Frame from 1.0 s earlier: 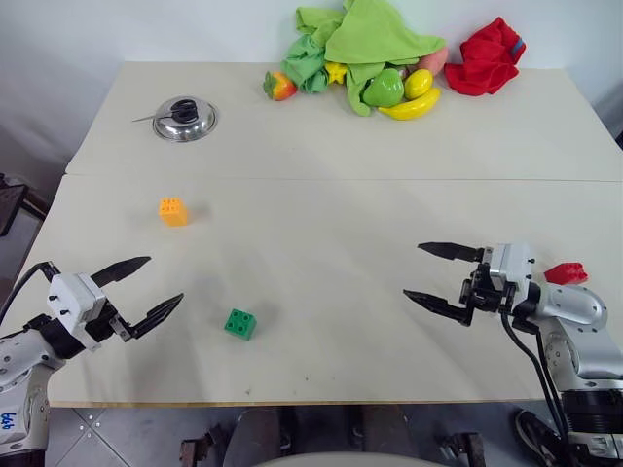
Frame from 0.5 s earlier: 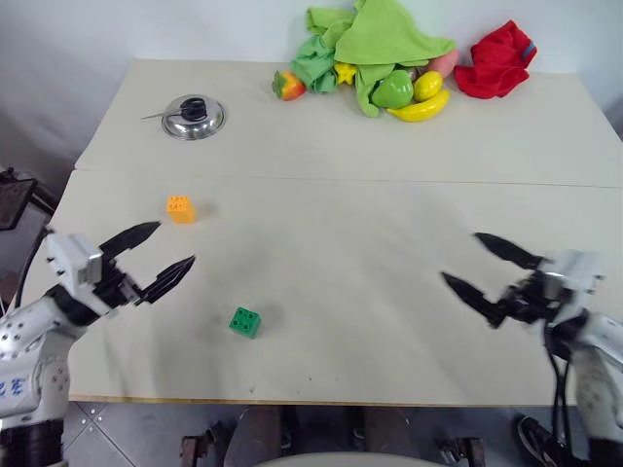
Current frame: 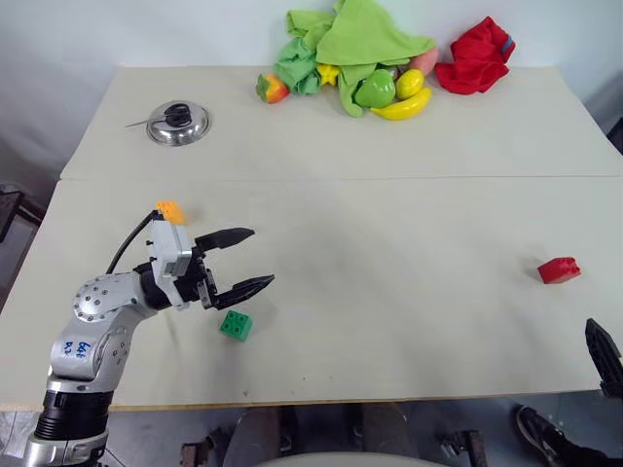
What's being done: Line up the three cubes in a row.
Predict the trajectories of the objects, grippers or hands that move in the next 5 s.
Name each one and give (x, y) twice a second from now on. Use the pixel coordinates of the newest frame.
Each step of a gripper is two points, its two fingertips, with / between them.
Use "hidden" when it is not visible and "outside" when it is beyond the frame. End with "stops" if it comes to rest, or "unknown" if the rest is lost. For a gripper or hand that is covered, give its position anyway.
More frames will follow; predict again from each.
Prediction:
red toy brick: (559, 270) (561, 270) (557, 269) (491, 253) (415, 274) (411, 274) (415, 275) (417, 276) (417, 275) (423, 277) (422, 276)
green toy brick: (236, 326) (238, 326) (241, 325) (239, 326) (241, 324) (239, 325) (242, 324) (244, 322) (243, 319) (343, 261) (353, 269)
orange toy brick: (170, 215) (171, 215) (174, 213) (171, 213) (174, 212) (171, 214) (175, 212) (179, 211) (179, 211) (187, 208) (186, 208)
left gripper: (255, 232)/(275, 276) (262, 240)/(281, 284) (266, 244)/(284, 289) (272, 248)/(286, 298) (269, 245)/(283, 293) (227, 249)/(246, 293) (162, 287)/(181, 328) (207, 301)/(211, 346) (255, 306)/(251, 332) (354, 245)/(352, 269) (365, 255)/(364, 275)
right gripper: (621, 297)/(589, 318) (611, 264)/(563, 278) (557, 264)/(527, 272) (484, 248)/(474, 264) (409, 262)/(411, 289) (412, 253)/(418, 296) (438, 268)/(442, 326) (444, 298)/(447, 357) (462, 323)/(461, 379) (492, 320)/(483, 375) (522, 290)/(498, 338)

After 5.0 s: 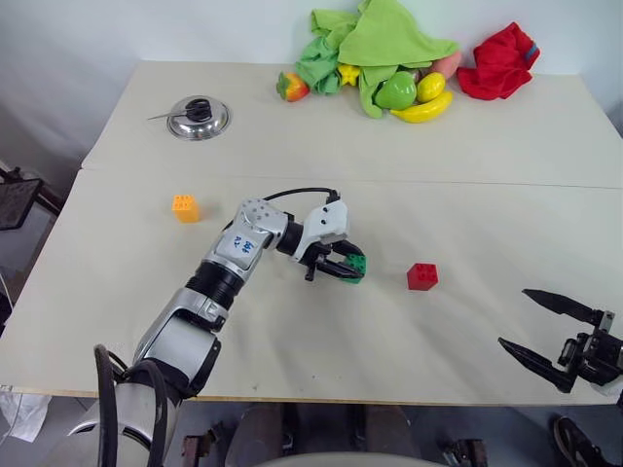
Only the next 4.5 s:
orange toy brick: (186, 208) (183, 209) (177, 212) (187, 208) (187, 208) (203, 217) (255, 250) (278, 264) stops
left gripper: (365, 255)/(364, 275) (345, 235)/(344, 279) (152, 243)/(189, 270) (124, 238)/(171, 245) (155, 218)/(192, 221) (194, 213)/(216, 219) (260, 241)/(263, 263) (283, 252)/(284, 276) (279, 248)/(274, 292) (201, 247)/(213, 291)
right gripper: (522, 290)/(498, 338) (491, 276)/(470, 326) (416, 239)/(400, 293) (420, 233)/(402, 284) (418, 235)/(400, 286) (424, 242)/(405, 291) (459, 267)/(440, 315) (489, 302)/(473, 352) (488, 294)/(471, 342) (505, 279)/(493, 330)

